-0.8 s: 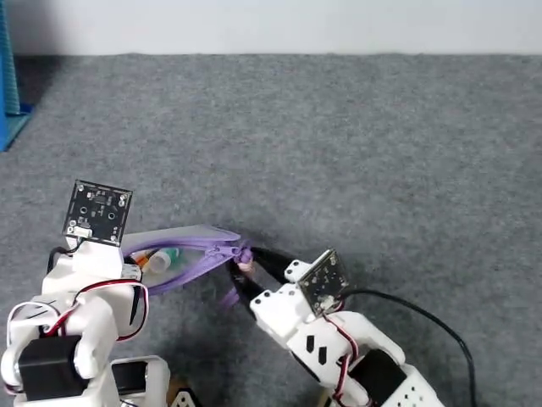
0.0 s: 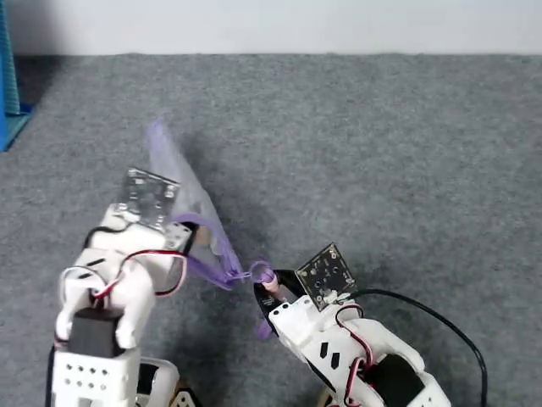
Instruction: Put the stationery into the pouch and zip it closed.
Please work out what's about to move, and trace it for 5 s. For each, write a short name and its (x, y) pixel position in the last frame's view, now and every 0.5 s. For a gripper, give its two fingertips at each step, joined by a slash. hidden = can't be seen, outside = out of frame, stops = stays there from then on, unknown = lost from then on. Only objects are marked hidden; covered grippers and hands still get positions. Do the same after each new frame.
purple mesh zipper pouch: (185, 214) (228, 212) (271, 210) (281, 202) (286, 198) (288, 197) (290, 200) (289, 198) (285, 195) (277, 198) (262, 216)
left gripper: (176, 209)/(186, 214) (201, 207)/(225, 223) (225, 204)/(264, 232) (222, 228)/(255, 266) (248, 232)/(274, 272) (265, 230)/(283, 268) (269, 228)/(276, 247) (271, 229)/(273, 238) (267, 228)/(269, 236) (255, 232)/(258, 240) (229, 247)/(242, 259)
right gripper: (255, 282)/(271, 270) (255, 279)/(272, 268) (255, 276)/(273, 265) (276, 254)/(297, 246) (280, 246)/(300, 238) (282, 244)/(303, 235) (282, 245)/(304, 237) (283, 246)/(304, 237) (305, 231)/(325, 224) (356, 195)/(374, 192) (390, 185)/(412, 183)

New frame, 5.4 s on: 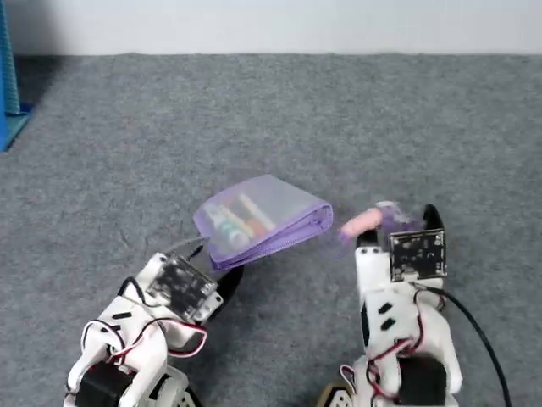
purple mesh zipper pouch: (262, 220) (249, 234) (211, 241) (170, 238) (147, 248) (142, 250) stops
left gripper: (209, 238)/(244, 263) (186, 232)/(234, 257) (156, 222)/(211, 240) (111, 198)/(163, 199) (93, 206)/(148, 204) (109, 219)/(138, 217) (129, 235)/(139, 234) (145, 253)/(155, 251) (150, 265)/(160, 264) (151, 272)/(162, 270) (152, 272)/(162, 270)
right gripper: (375, 210)/(429, 204) (322, 258)/(405, 236) (318, 267)/(386, 241) (318, 270)/(384, 244) (314, 270)/(379, 245) (335, 261)/(364, 252) (351, 251)/(362, 253) (346, 268)/(356, 269) (341, 286)/(351, 286) (340, 292)/(351, 293) (340, 293)/(351, 293)

